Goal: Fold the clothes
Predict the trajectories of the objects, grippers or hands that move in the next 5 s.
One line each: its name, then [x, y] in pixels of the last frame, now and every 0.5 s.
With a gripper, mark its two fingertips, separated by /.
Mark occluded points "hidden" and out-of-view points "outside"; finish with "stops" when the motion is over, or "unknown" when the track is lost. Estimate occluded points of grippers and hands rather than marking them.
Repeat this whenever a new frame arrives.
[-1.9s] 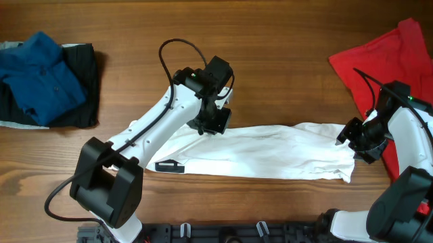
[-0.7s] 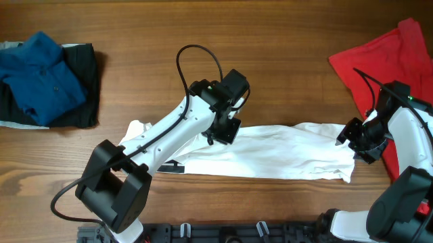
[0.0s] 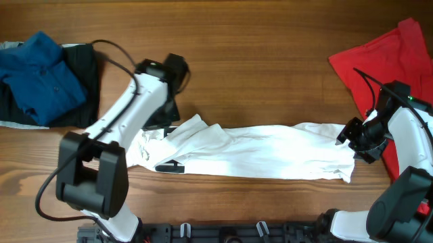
robot's left gripper: [155, 128]/[157, 128] [130, 138]/[137, 136] [132, 135]/[142, 132] [143, 142]/[148, 141] [119, 121]/[119, 121] [126, 113]/[126, 113] [112, 132]/[115, 129] [149, 131]/[151, 130] [154, 140]/[157, 139] [141, 127]/[146, 123] [138, 122]/[145, 117]
robot's right gripper: [338, 144]/[354, 156] [338, 144]/[354, 156] [338, 144]/[354, 156] [338, 144]/[354, 156] [338, 144]/[354, 156] [338, 144]/[354, 156] [338, 144]/[354, 156] [338, 144]/[354, 156] [338, 145]/[354, 156] [336, 144]/[355, 159] [330, 147]/[354, 167]

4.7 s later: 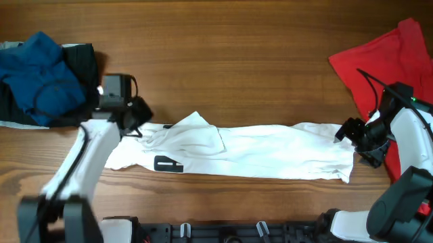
white T-shirt with black lettering: [235, 150] [232, 149] [230, 148] [231, 143] [226, 142] stops
robot's left gripper: [138, 117]/[144, 113] [139, 127]/[146, 123] [139, 128]/[147, 123] [139, 128]/[147, 123] [139, 133]/[148, 126] [138, 133]/[148, 126] [138, 133]/[148, 127] [138, 135]/[148, 128] [136, 146]/[153, 134] [145, 153]/[163, 142] [151, 147]/[155, 145]
robot's right gripper: [337, 142]/[360, 160] [328, 143]/[349, 161] [339, 135]/[340, 135] [321, 118]/[322, 119] [262, 123]/[272, 125] [263, 125]/[273, 126] [273, 119]/[283, 120] [239, 134]/[248, 133] [257, 116]/[270, 116] [263, 116]/[277, 117] [266, 118]/[281, 119]

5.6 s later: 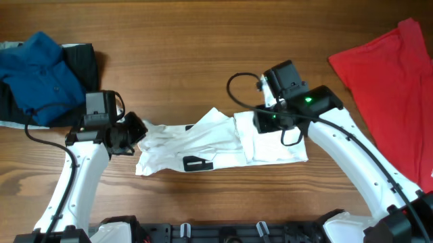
robot's left gripper: [140, 134]/[143, 131] [140, 132]/[146, 127] [141, 133]/[147, 128] [141, 133]/[146, 128] [142, 133]/[146, 129] [142, 135]/[146, 131] [140, 139]/[145, 135] [141, 159]/[153, 148] [145, 158]/[160, 144] [150, 154]/[164, 142] [159, 150]/[162, 148]
robot's right gripper: [255, 122]/[269, 119] [209, 147]/[223, 129] [193, 139]/[205, 121] [181, 137]/[182, 136] [179, 148]/[186, 137] [198, 122]/[198, 122] [194, 122]/[199, 118] [242, 107]/[251, 104] [249, 109]/[259, 107] [298, 126]/[313, 132] [333, 128]/[351, 142]

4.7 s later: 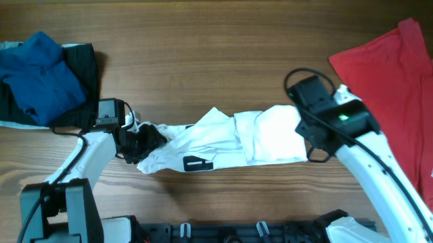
white T-shirt with black lettering: [227, 140] [215, 139] [194, 136] [205, 134] [220, 134] stops
robot's left gripper: [152, 152]/[166, 142] [159, 149]/[159, 149] [116, 127]/[116, 126] [176, 105]/[176, 105] [224, 113]/[224, 113] [242, 116]/[245, 114] [216, 100]/[231, 91] [173, 115]/[189, 105] [171, 121]/[189, 110] stops
robot's right gripper: [314, 127]/[332, 138] [337, 131]/[356, 145] [334, 123]/[353, 137] [302, 112]/[324, 117] [300, 113]/[321, 118] [300, 114]/[321, 118] [285, 115]/[305, 117] [224, 129]/[239, 123] [209, 143]/[221, 138] [246, 146]/[246, 146] [212, 134]/[228, 131]

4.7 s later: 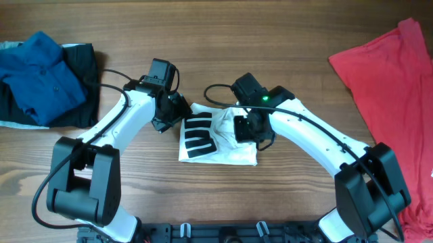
white T-shirt with black lettering: [220, 134] [220, 134] [220, 134] [220, 134] [220, 134] [223, 135] [237, 136] [249, 136] [249, 136] [259, 141] [271, 142]
robot's left gripper: [171, 124]/[188, 113] [171, 124]/[188, 113] [171, 125]/[188, 114] [170, 127]/[187, 116] [170, 127]/[187, 116] [170, 128]/[187, 117] [170, 128]/[187, 118] [172, 111]/[188, 102] [176, 114]/[193, 105] stops
robot's right gripper: [244, 138]/[245, 138] [207, 134]/[220, 131] [224, 137]/[225, 137] [253, 134]/[254, 134] [224, 123]/[237, 122] [237, 125]/[237, 125] [265, 133]/[266, 133] [266, 122]/[278, 123] [258, 146]/[269, 146] [269, 155]/[269, 155] [293, 147]/[295, 147]

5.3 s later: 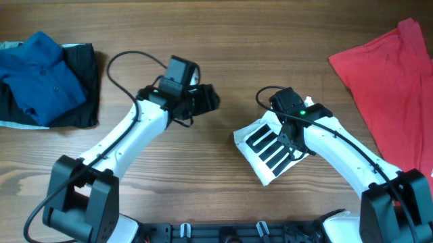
white T-shirt with black lettering: [276, 142] [280, 140] [282, 139] [276, 145] [273, 146] [275, 149] [275, 149] [145, 62] [54, 36] [47, 51] [45, 61]
robot's left gripper: [201, 106]/[221, 100] [235, 132]/[255, 132] [235, 151]/[252, 151] [235, 167]/[254, 168] [222, 106]/[252, 110] [249, 120]/[273, 127] [271, 137]/[272, 137] [137, 53]/[138, 53] [41, 28]/[42, 27] [2, 90]/[19, 63] outside
robot's right gripper: [300, 141]/[304, 142] [299, 135]/[302, 137] [298, 126]/[302, 128] [293, 126]/[298, 128] [299, 124]/[317, 130] [301, 126]/[319, 135] [303, 129]/[320, 138] [306, 131]/[323, 140] [307, 134]/[324, 143] [308, 135]/[325, 144] [309, 137]/[326, 146]

